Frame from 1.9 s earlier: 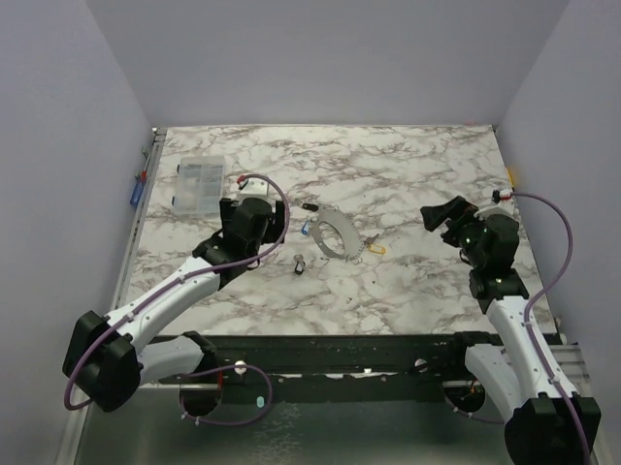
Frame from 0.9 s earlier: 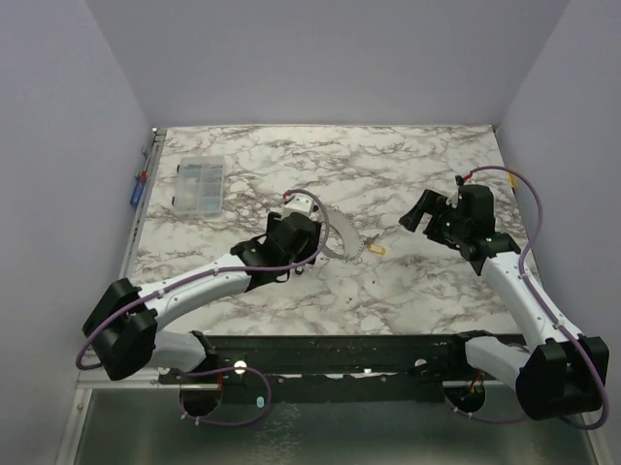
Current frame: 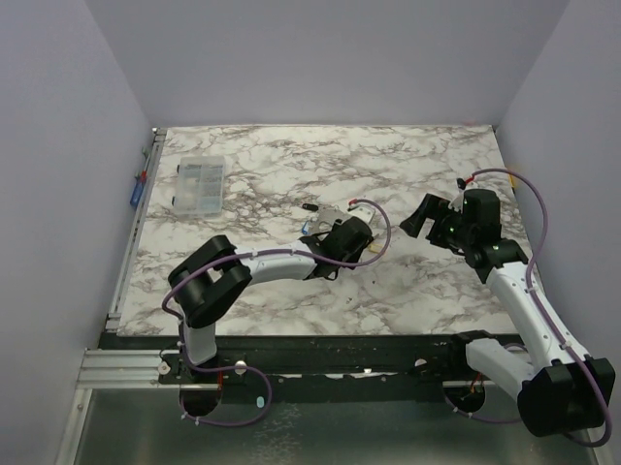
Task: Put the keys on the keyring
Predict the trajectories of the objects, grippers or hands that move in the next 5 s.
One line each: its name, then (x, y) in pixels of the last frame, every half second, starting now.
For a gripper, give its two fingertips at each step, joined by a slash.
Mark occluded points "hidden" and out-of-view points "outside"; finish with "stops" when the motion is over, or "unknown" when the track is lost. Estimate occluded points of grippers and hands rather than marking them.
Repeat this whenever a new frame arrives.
metal keyring plate with tagged keys: (337, 234) (337, 234) (337, 234) (337, 234) (337, 233) (336, 238) (327, 263) (324, 280) (330, 278) (331, 284) (331, 284)
robot's left gripper: (342, 247)/(354, 253) (345, 250)/(352, 254) (346, 251)/(353, 255) (345, 253)/(352, 257) (349, 256)/(349, 256) (347, 259)/(347, 259) (338, 255)/(338, 255) (334, 257)/(334, 257) (337, 259)/(337, 259) (341, 261)/(341, 261) (342, 263)/(342, 263)
robot's right gripper: (403, 224)/(430, 233) (402, 225)/(429, 234) (401, 226)/(428, 235) (401, 226)/(428, 235) (400, 227)/(427, 236) (399, 225)/(426, 231) (389, 229)/(407, 219) (370, 259)/(375, 238) (356, 268)/(356, 246) (344, 269)/(342, 253) (339, 269)/(338, 258)

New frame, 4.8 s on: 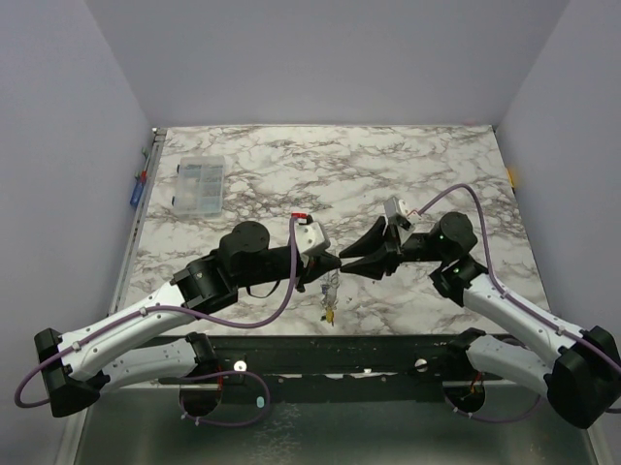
metal keyring plate with tagged keys: (331, 287) (332, 280) (334, 284) (333, 281) (340, 265) (338, 275) (345, 283) (352, 291) (351, 309) (344, 318) (335, 315)
robot's left gripper: (342, 263)/(342, 263) (344, 263)/(344, 263) (345, 263)/(345, 263) (340, 245)/(352, 275) (320, 219)/(341, 253) (306, 213)/(333, 237) (295, 210)/(324, 226) (286, 222)/(314, 231) (281, 235)/(307, 242) (273, 247)/(299, 253) (257, 237)/(283, 242)
robot's right gripper: (341, 268)/(339, 255) (338, 271)/(336, 261) (336, 267)/(336, 267) (338, 263)/(338, 263) (348, 248)/(348, 247) (348, 255)/(348, 254) (351, 257)/(351, 257) (374, 269)/(374, 268) (371, 298)/(371, 297) (348, 294)/(348, 294) (333, 257)/(333, 257)

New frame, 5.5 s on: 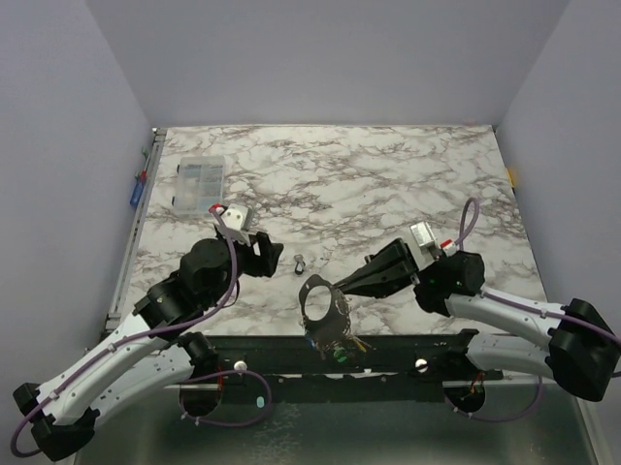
metal keyring plate with tagged keys: (324, 312) (318, 305) (317, 282) (316, 285) (315, 283) (315, 284) (316, 286) (321, 276) (325, 278) stops
robot's left gripper: (258, 236)/(282, 244) (265, 232)/(286, 243) (284, 232)/(297, 250) (316, 239)/(322, 260) (321, 247)/(323, 262) (326, 249)/(328, 265) (330, 257)/(330, 257) (329, 256)/(329, 256) (331, 262)/(331, 262) stops
robot's right gripper: (336, 286)/(336, 286) (326, 289)/(326, 289) (330, 267)/(330, 266) (322, 266)/(322, 266) (323, 266)/(323, 266) (323, 265)/(323, 264) (323, 264)/(323, 263) (331, 275)/(328, 252) (331, 267)/(331, 251) (332, 268)/(332, 256) (330, 274)/(330, 263)

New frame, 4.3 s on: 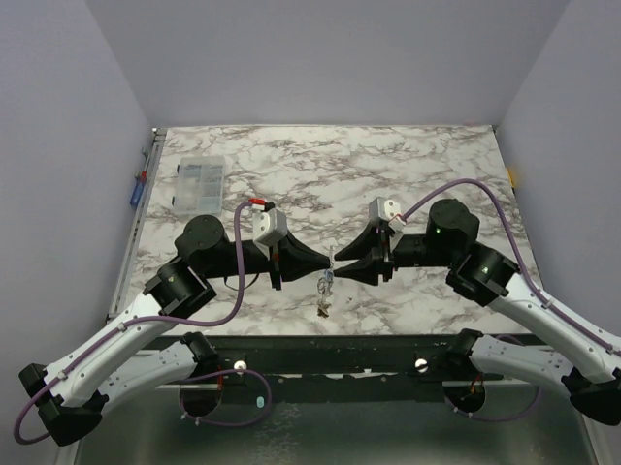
metal keyring plate with tagged keys: (327, 279) (327, 280) (327, 281) (327, 282) (323, 287) (324, 286) (334, 294) (347, 291) (356, 285) (362, 282) (366, 285)
robot's left gripper: (331, 262)/(331, 262) (331, 262)/(331, 262) (332, 262)/(332, 262) (333, 262)/(333, 262) (333, 264)/(333, 264) (333, 265)/(333, 265) (325, 247)/(331, 282) (306, 227)/(326, 252) (288, 229)/(314, 237) (293, 239)/(315, 243) (290, 252)/(312, 256)
robot's right gripper: (334, 272)/(334, 258) (331, 270)/(330, 260) (331, 274)/(330, 263) (329, 274)/(329, 267) (329, 274)/(329, 266) (328, 271)/(328, 270) (336, 279)/(336, 279) (352, 273)/(352, 273) (366, 265)/(366, 265) (368, 265)/(368, 265) (374, 268)/(374, 268)

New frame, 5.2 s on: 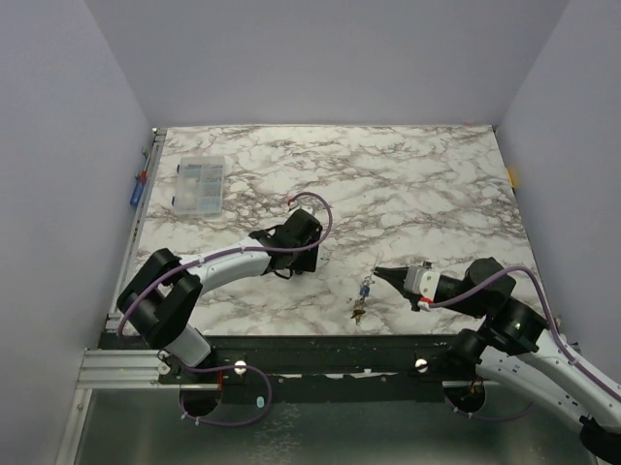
robot's left gripper: (292, 260)/(312, 263) (305, 265)/(305, 265) (290, 255)/(295, 257) (291, 259)/(315, 270) (289, 253)/(306, 255) (290, 262)/(301, 257) (293, 259)/(302, 254) (293, 261)/(302, 256) (291, 261)/(304, 253) (293, 265)/(303, 259) (288, 262)/(302, 253)

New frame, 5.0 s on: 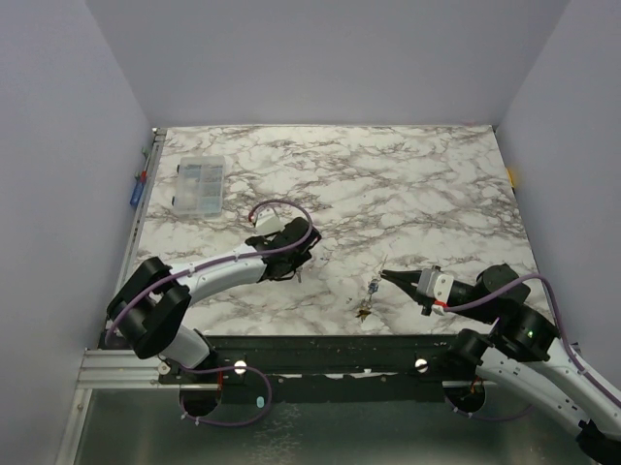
silver key with black tag: (295, 271) (295, 271) hidden hidden hidden hidden (286, 270) (285, 269) (286, 269) (287, 266) (287, 261)
robot's left gripper: (288, 262)/(302, 253) (286, 270)/(297, 263) (289, 268)/(298, 263) (293, 266)/(296, 264) (293, 266)/(293, 266) (287, 257)/(304, 256) (292, 253)/(307, 266) (289, 253)/(297, 268) (292, 253)/(297, 265) (293, 258)/(294, 261) (301, 249)/(301, 249)

